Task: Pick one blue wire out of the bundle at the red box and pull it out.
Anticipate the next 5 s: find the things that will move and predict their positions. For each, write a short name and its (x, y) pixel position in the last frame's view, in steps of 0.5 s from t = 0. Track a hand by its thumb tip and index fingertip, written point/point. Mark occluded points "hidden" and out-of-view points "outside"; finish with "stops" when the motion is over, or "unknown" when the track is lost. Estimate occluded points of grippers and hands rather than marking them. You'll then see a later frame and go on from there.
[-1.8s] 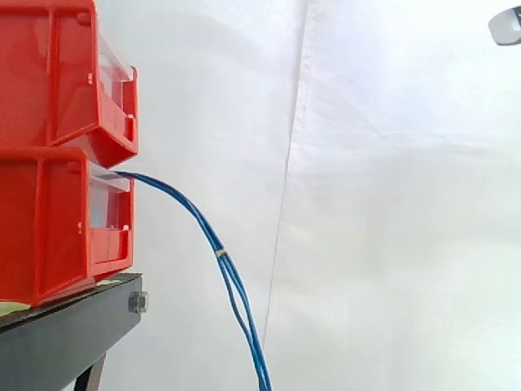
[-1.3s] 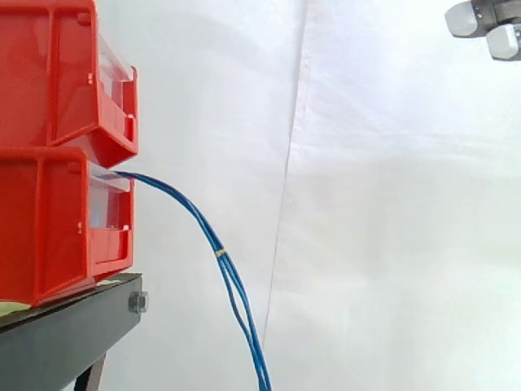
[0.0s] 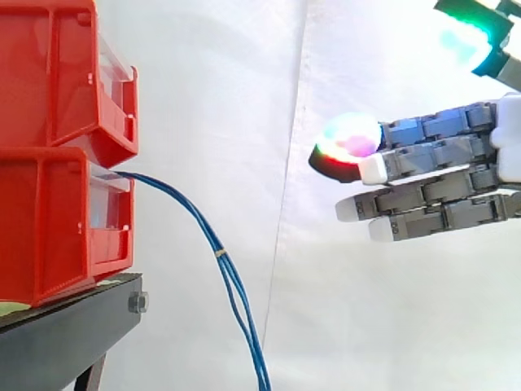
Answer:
blue wire: (221, 251) (221, 251) (221, 251) (221, 251) (221, 251) (221, 251) (221, 251) (228, 248) (235, 246) (251, 242) (263, 238)
blue wire: (218, 256) (218, 256) (218, 256) (218, 256) (218, 256) (218, 256) (218, 256) (224, 252) (231, 249) (245, 244) (256, 239)
blue wire: (221, 254) (221, 254) (221, 254) (221, 254) (221, 254) (221, 254) (221, 254) (226, 251) (233, 248) (249, 244) (260, 239)
five-fingered robot hand: (438, 29)/(321, 148) (394, 88)/(283, 189) (344, 143)/(236, 239) (294, 199)/(188, 289) (256, 223)/(146, 310) (250, 212)/(142, 294) (243, 220)/(147, 285) (246, 214)/(164, 283) (246, 214)/(177, 282) (244, 206)/(185, 263) (243, 202)/(191, 246)

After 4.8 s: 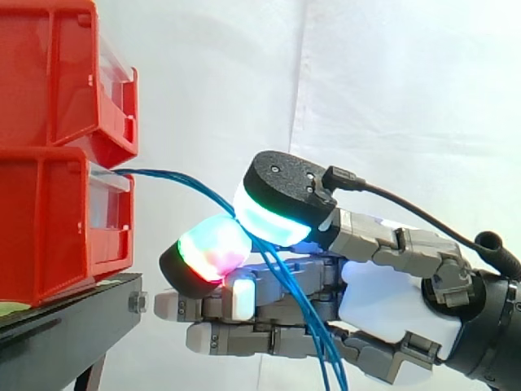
blue wire: (262, 239) (265, 235) (272, 232) (279, 230) (280, 230) (279, 232) (280, 233) (281, 230) (285, 226) (293, 227) (291, 219)
blue wire: (256, 241) (257, 237) (264, 235) (271, 233) (272, 232) (272, 235) (274, 235) (276, 233) (277, 228) (278, 224) (280, 220)
blue wire: (260, 241) (261, 236) (269, 234) (276, 233) (276, 232) (276, 234) (277, 234) (279, 232) (282, 227) (282, 224) (287, 219)
five-fingered robot hand: (243, 200)/(189, 250) (243, 205)/(194, 240) (249, 190)/(200, 240) (256, 174)/(206, 240) (252, 173)/(211, 240) (252, 175)/(214, 242) (243, 186)/(214, 238) (237, 187)/(212, 232) (239, 169)/(210, 226) (232, 166)/(207, 217) (233, 151)/(204, 212)

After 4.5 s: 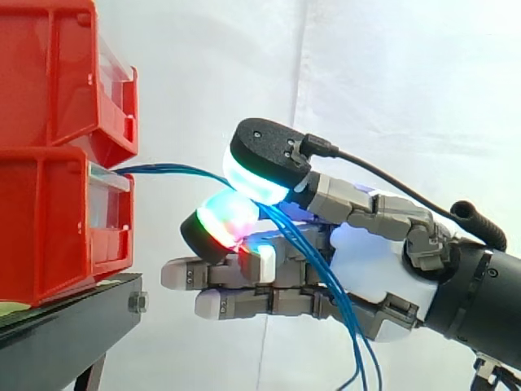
blue wire: (293, 227) (291, 219) (291, 215) (295, 216) (298, 213) (299, 213) (296, 215) (298, 214) stops
blue wire: (278, 224) (280, 220) (277, 219) (274, 219) (278, 217) stops
blue wire: (282, 224) (287, 219) (286, 218) (282, 220) (286, 219) stops
five-fingered robot hand: (232, 166)/(207, 217) (233, 151)/(204, 212) (231, 153)/(203, 209) (236, 145)/(203, 210) (246, 121)/(204, 210) (241, 131)/(205, 210) (234, 147)/(205, 209) (233, 146)/(206, 207) (235, 139)/(207, 208) (226, 168)/(207, 213) (228, 169)/(207, 212)

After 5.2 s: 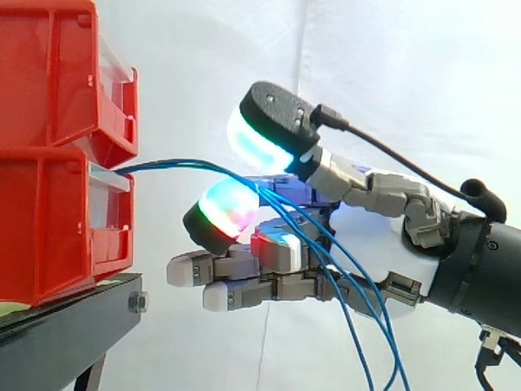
blue wire: (300, 210) (300, 214) (301, 211) (304, 213) (307, 214) (309, 215) (306, 214) (305, 214) (297, 215) (289, 218) (277, 222)
blue wire: (282, 213) (278, 218) (281, 213) (284, 215) (287, 216) (288, 217) (284, 213) (283, 214) (276, 215) (273, 218) (264, 223)
blue wire: (291, 221) (287, 219) (291, 220) (289, 226) (288, 232) (286, 236) (284, 230) (286, 232) (274, 230) stops
five-fingered robot hand: (236, 129)/(208, 209) (225, 163)/(208, 210) (234, 138)/(208, 209) (231, 156)/(207, 209) (228, 173)/(206, 210) (228, 174)/(206, 210) (236, 133)/(207, 209) (227, 161)/(204, 209) (236, 128)/(198, 209) (225, 158)/(196, 209) (223, 167)/(196, 209)

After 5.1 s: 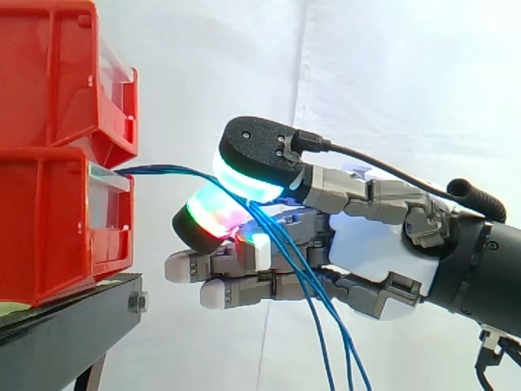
blue wire: (274, 222) (293, 218) (282, 201) (299, 184) (304, 179) (302, 180) (308, 156) (304, 169) (300, 201) (374, 174) (368, 145)
blue wire: (262, 224) (262, 222) (267, 204) (277, 185) (285, 180) (283, 178) (281, 174) (215, 231) (214, 241) (266, 213) (290, 200)
blue wire: (271, 232) (272, 231) (280, 208) (294, 200) (300, 197) (300, 195) (289, 187) (190, 257) (187, 255) (203, 252) (209, 255)
five-fingered robot hand: (222, 169)/(196, 209) (230, 143)/(196, 209) (228, 141)/(200, 191) (230, 116)/(198, 171) (230, 109)/(199, 165) (230, 108)/(199, 163) (239, 86)/(208, 140) (240, 101)/(208, 155) (248, 145)/(219, 193) (333, 129)/(303, 177) (372, 124)/(344, 174)

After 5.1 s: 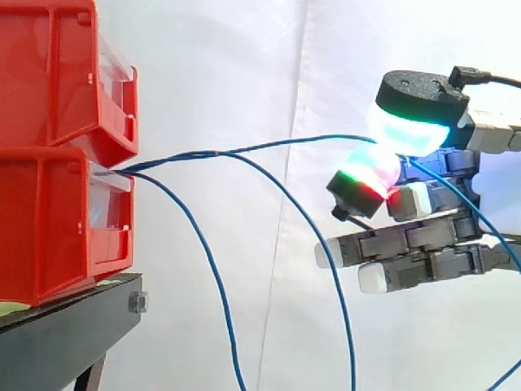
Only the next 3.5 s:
blue wire: (362, 139) (354, 149) (336, 178) (340, 214) stops
blue wire: (293, 199) (300, 205) (288, 214) (283, 223) stops
five-fingered robot hand: (377, 124)/(348, 174) (376, 137)/(350, 186) (383, 174)/(357, 219) (393, 219)/(366, 258) stops

